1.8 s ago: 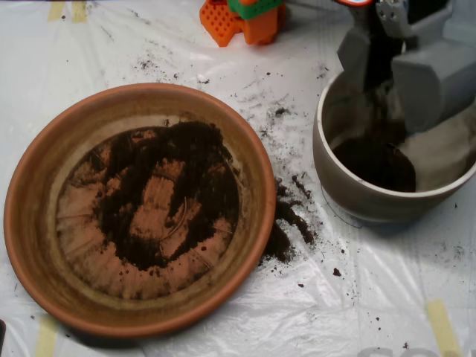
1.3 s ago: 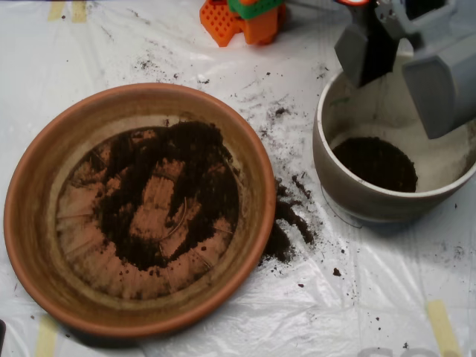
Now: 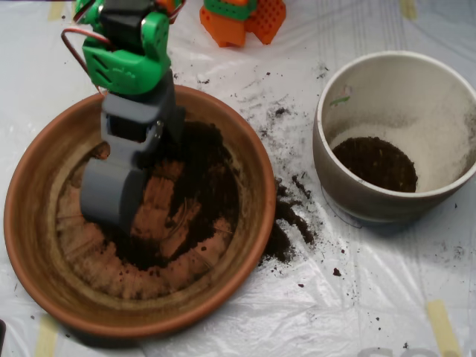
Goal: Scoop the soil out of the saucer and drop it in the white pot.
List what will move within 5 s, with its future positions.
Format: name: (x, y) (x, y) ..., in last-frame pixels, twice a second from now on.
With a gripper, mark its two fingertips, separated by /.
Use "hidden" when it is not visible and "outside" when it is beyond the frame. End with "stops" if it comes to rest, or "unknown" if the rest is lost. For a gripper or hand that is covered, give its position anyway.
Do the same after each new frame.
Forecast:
gripper: (144, 161)/(97, 229) (129, 169)/(85, 242) (114, 183)/(92, 213) (159, 164)/(157, 166) (169, 162)/(169, 162) (235, 138)/(235, 138) (372, 97)/(373, 97) (385, 96)/(446, 119) (283, 131)/(292, 175) (202, 162)/(193, 219) (188, 174)/(184, 258)

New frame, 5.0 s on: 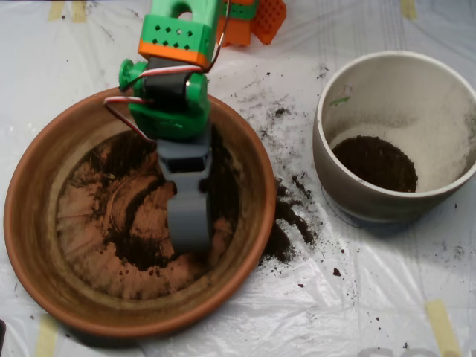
gripper: (188, 174)/(184, 258) (190, 186)/(190, 260) (191, 179)/(192, 215) (181, 167)/(181, 167) (199, 153)/(199, 153) (301, 117)/(301, 117) (388, 116)/(429, 138) (383, 117)/(431, 147) (223, 152)/(205, 204) (167, 153)/(128, 227) (144, 173)/(95, 259)

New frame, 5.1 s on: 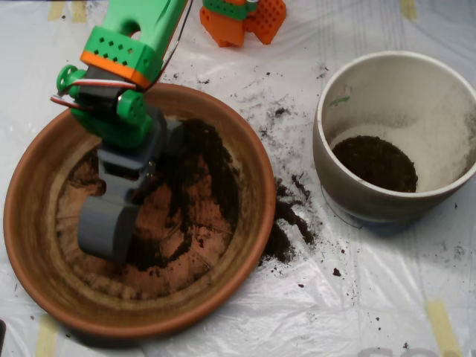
gripper: (144, 175)/(98, 262) (142, 188)/(105, 271) (129, 201)/(94, 277) (146, 192)/(114, 268) (146, 195)/(113, 268) (150, 190)/(125, 256) (148, 176)/(140, 197) (171, 157)/(171, 157) (186, 162)/(186, 162) (308, 115)/(308, 115) (396, 105)/(442, 123)

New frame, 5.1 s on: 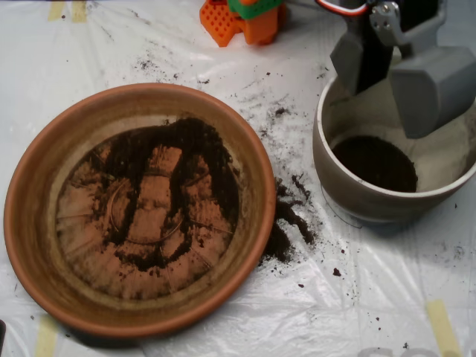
gripper: (393, 110)/(435, 129) (300, 133)/(319, 174) (173, 146)/(126, 196) (117, 143)/(48, 156) (119, 150)/(61, 171) (119, 158)/(65, 187) (140, 161)/(135, 164) (170, 160)/(170, 160) (193, 173)/(193, 174) (282, 136)/(282, 136) (395, 105)/(432, 128)

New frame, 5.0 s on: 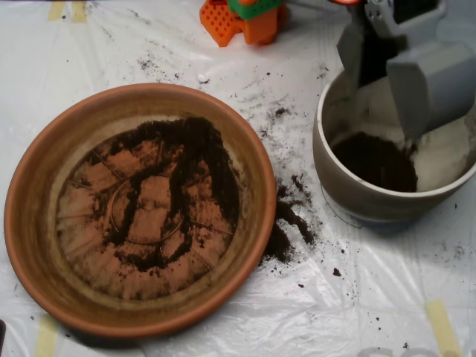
gripper: (395, 105)/(434, 129) (358, 116)/(387, 146) (188, 159)/(178, 202) (206, 158)/(233, 202) (199, 179)/(225, 228) (202, 166)/(226, 197) (179, 152)/(200, 173) (167, 142)/(167, 142) (185, 154)/(185, 154) (304, 106)/(304, 106) (381, 97)/(431, 123)

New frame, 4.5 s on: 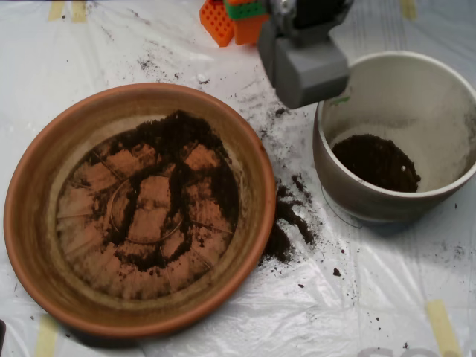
gripper: (304, 106)/(304, 106) (381, 97)/(431, 123) (318, 105)/(347, 143) (190, 133)/(180, 184) (171, 145)/(152, 202) (164, 164)/(155, 199) (159, 147)/(158, 153) (171, 152)/(171, 152) (229, 150)/(229, 150) (359, 110)/(359, 110) (375, 124)/(411, 151)

